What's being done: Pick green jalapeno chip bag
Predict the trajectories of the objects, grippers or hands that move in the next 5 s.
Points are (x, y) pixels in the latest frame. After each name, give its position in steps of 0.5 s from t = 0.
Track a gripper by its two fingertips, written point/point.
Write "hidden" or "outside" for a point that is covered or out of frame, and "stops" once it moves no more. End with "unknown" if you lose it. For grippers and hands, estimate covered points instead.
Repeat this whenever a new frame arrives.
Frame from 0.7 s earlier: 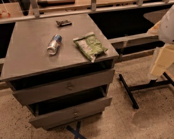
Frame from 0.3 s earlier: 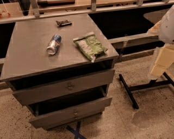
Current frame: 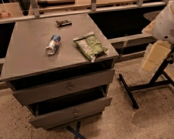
green jalapeno chip bag: (91, 46) (91, 46) (91, 46) (91, 46) (91, 46) (91, 46) (91, 46) (89, 45) (89, 44) (89, 39) (87, 31)
robot gripper with yellow fingers: (142, 72)/(142, 32) (126, 62)/(134, 30) (114, 56)/(127, 30) (104, 53)/(118, 31) (95, 52)/(109, 32) (91, 52)/(104, 33) (88, 53)/(100, 36) (87, 54)/(98, 39) (88, 52)/(95, 43) (91, 46)/(93, 43) (91, 39)/(93, 35)

